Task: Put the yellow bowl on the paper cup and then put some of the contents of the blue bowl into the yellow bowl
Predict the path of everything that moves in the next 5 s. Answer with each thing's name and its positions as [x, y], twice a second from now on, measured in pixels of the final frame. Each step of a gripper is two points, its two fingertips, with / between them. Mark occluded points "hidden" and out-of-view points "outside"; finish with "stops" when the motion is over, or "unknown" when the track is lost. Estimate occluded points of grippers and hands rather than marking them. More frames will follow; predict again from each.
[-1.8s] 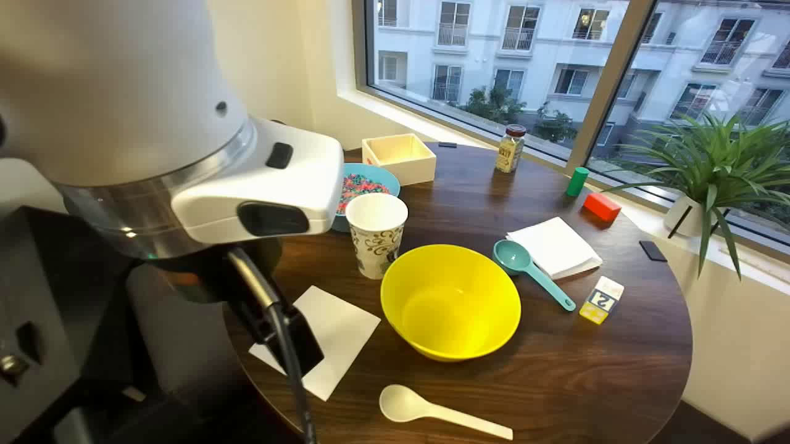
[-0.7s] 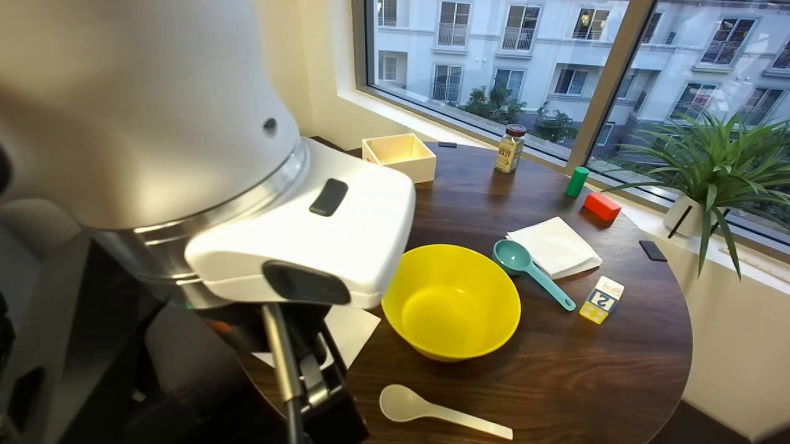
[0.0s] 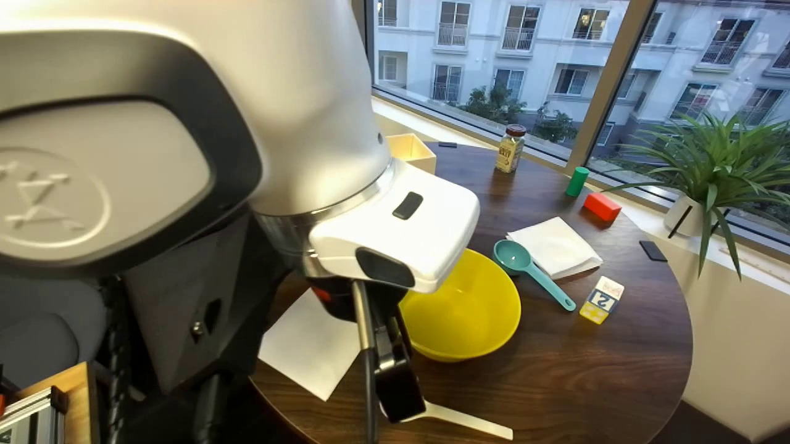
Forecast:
yellow bowl: [451, 302] [451, 302] [451, 302] [451, 302] [453, 303] [460, 304] [467, 306] hidden hidden hidden hidden
gripper: [411, 401]/[389, 324] [423, 395]/[399, 320] [421, 406]/[406, 326] [437, 407]/[427, 328] [451, 394]/[446, 333] [459, 373]/[458, 356] [472, 363]/[472, 356] [493, 349]/[492, 341] [494, 336]/[493, 328] [490, 377]/[483, 332] [492, 394]/[478, 311]

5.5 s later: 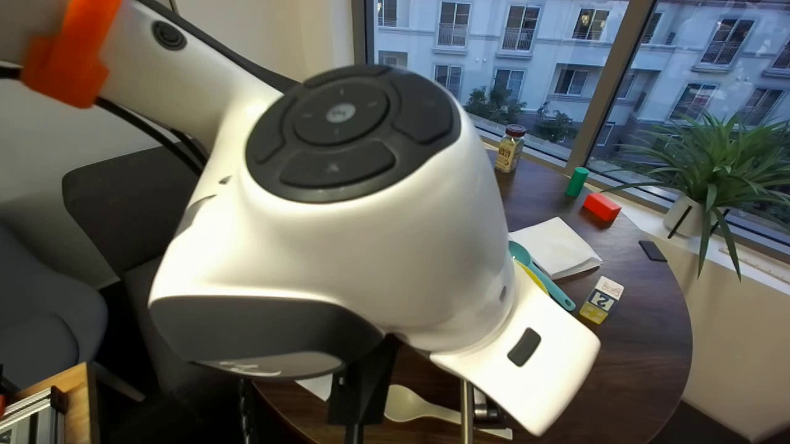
yellow bowl: [481, 308] [485, 300] [488, 292] [491, 285] hidden [426, 181] [400, 172] [382, 171] [376, 177] [373, 183] [369, 185]
gripper: [491, 394]/[480, 320] [495, 371]/[491, 343] [496, 350]/[495, 345] [503, 328]/[502, 323] [507, 281]/[506, 276] [466, 230]/[465, 225] [427, 209]/[426, 205] [408, 210]/[406, 206] [402, 219]/[401, 215] [398, 225]/[396, 221] [393, 226]/[391, 222]

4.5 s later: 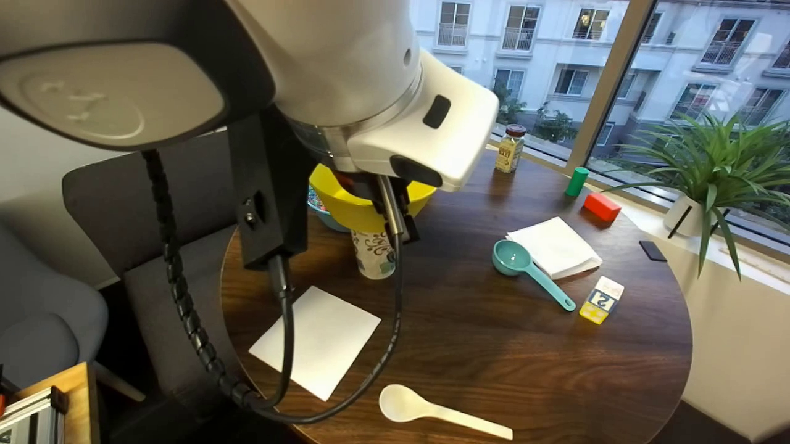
gripper: [398, 224]/[397, 220] [393, 226]/[391, 222] [394, 226]/[392, 222] [398, 238]/[388, 212] [409, 246]/[384, 188] [416, 230]/[387, 172] [416, 230]/[387, 172] [398, 162]/[366, 116] [361, 102]/[329, 79] [344, 109]/[311, 94] [345, 111]/[313, 96]

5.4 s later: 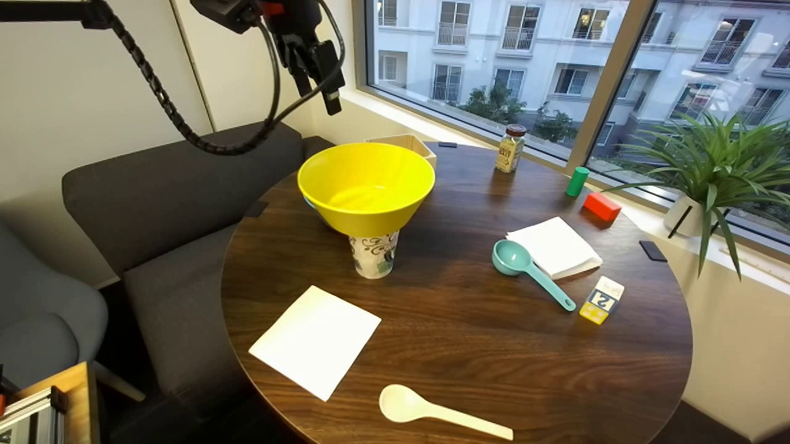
gripper: [336, 112]/[309, 97] [323, 123]/[310, 108] [324, 148]/[320, 131] [327, 168]/[326, 151] [327, 185]/[328, 168] [330, 189]/[332, 172] [334, 198]/[337, 180] [338, 201]/[341, 181] [339, 204]/[341, 188] [341, 198]/[342, 195] [343, 186]/[344, 183]

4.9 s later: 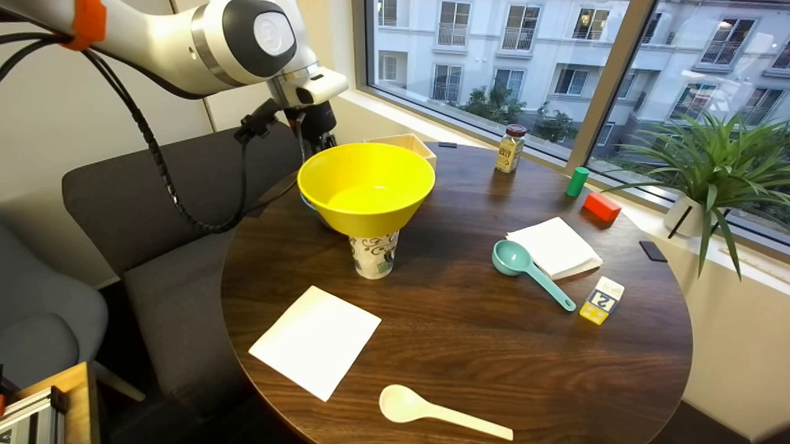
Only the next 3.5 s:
gripper: [342, 193]/[343, 190] [347, 161]/[347, 158] [346, 137]/[346, 134] [352, 110]/[353, 107] [372, 126]/[373, 123] [370, 152]/[372, 149] [361, 155]/[372, 141] [342, 120]/[360, 105]

